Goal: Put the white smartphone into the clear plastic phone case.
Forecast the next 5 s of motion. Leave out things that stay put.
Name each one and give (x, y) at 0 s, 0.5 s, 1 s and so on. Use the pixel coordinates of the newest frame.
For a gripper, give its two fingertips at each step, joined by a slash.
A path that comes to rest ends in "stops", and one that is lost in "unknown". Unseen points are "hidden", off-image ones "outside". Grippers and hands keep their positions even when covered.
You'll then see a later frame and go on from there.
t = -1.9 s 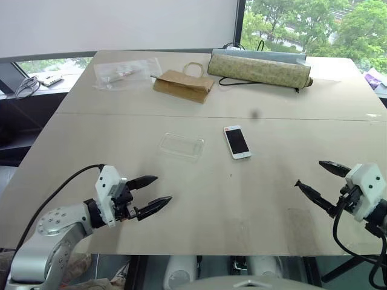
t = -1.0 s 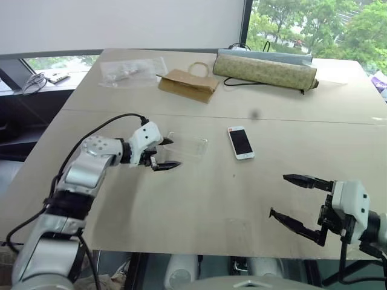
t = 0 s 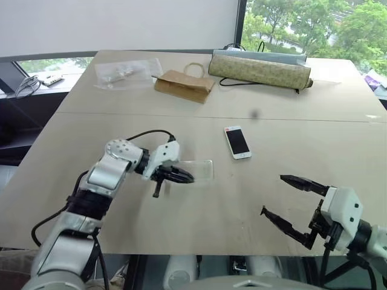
clear plastic phone case: (190, 171) (198, 175) (198, 176) (198, 176) (198, 176) (198, 176) (198, 176) (198, 176) (200, 174) (223, 174) (234, 175)
white smartphone: (237, 142) (237, 142) (237, 142) (237, 142) (236, 143) (236, 146) (239, 149) (251, 151) (262, 156) (274, 156) (272, 160)
left gripper: (193, 178)/(194, 181) (201, 183)/(201, 185) (213, 181)/(210, 198) (183, 171)/(191, 193) (169, 165)/(180, 191) (164, 159)/(177, 187) (165, 162)/(178, 189) (188, 174)/(194, 199) (199, 181)/(200, 187) (223, 182)/(223, 185) (228, 180)/(229, 190)
right gripper: (280, 176)/(262, 210) (277, 175)/(260, 207) (275, 173)/(258, 204) (261, 151)/(242, 170) (249, 145)/(232, 154) (244, 148)/(229, 153) (248, 149)/(234, 157) (261, 148)/(247, 164) (274, 153)/(258, 171) (286, 152)/(270, 172) (283, 153)/(271, 175)

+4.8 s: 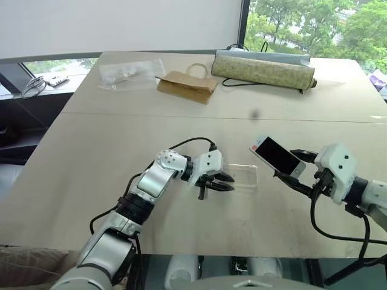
white smartphone: (278, 156) (264, 164) (250, 172) (245, 175) stops
left gripper: (235, 181)/(235, 189) (218, 178)/(221, 192) (201, 176)/(207, 194) (194, 174)/(201, 195) (193, 173)/(201, 193) (195, 172)/(202, 192) (203, 174)/(205, 179) (206, 174)/(207, 176) (207, 175)/(208, 177) (209, 175)/(209, 177) (210, 177)/(210, 179)
right gripper: (290, 151)/(275, 173) (273, 156)/(265, 179) (256, 161)/(256, 184) (250, 163)/(253, 186) (250, 163)/(252, 185) (246, 158)/(247, 185) (238, 159)/(239, 166) (233, 165)/(234, 167) (228, 172)/(229, 174) (224, 178)/(224, 181) (226, 179)/(226, 182)

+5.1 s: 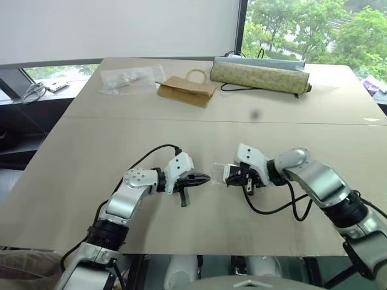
white smartphone: (246, 176) (246, 176) (246, 176) (246, 176) (247, 176) (247, 175) (247, 175) (242, 175) (234, 173) (232, 170) (232, 169)
right gripper: (226, 179)/(227, 182) (226, 177)/(227, 179) (225, 175)/(226, 178) (242, 176)/(242, 178) (263, 177)/(264, 179) (271, 175)/(272, 177) (274, 174)/(275, 176) (269, 174)/(270, 177) (257, 175)/(257, 178) (254, 168)/(254, 171) (241, 165)/(242, 167)

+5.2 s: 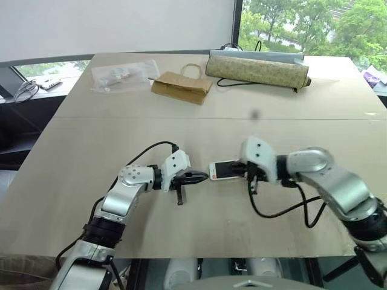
left gripper: (209, 175)/(209, 177) (208, 175)/(208, 177) (206, 176)/(206, 178) (200, 170)/(200, 172) (219, 163)/(219, 164) (219, 168)/(219, 170) stops
right gripper: (229, 167)/(230, 169) (213, 174)/(214, 176) (212, 175)/(212, 177) (215, 167)/(216, 169) (242, 156)/(242, 158) (254, 158)/(254, 161) (254, 159)/(254, 161) (252, 161)/(253, 163) (248, 160)/(249, 163) (243, 159)/(243, 161) (240, 162)/(241, 165)

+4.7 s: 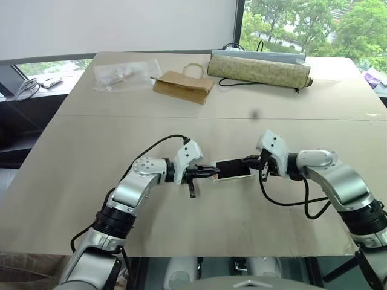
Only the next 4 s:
right gripper: (241, 160)/(241, 163) (240, 164)/(241, 166) (242, 168)/(243, 171) (249, 174)/(249, 177) (255, 180)/(255, 182) (251, 179)/(251, 181) (248, 173)/(248, 175) (246, 172)/(246, 174) (243, 169)/(243, 171)

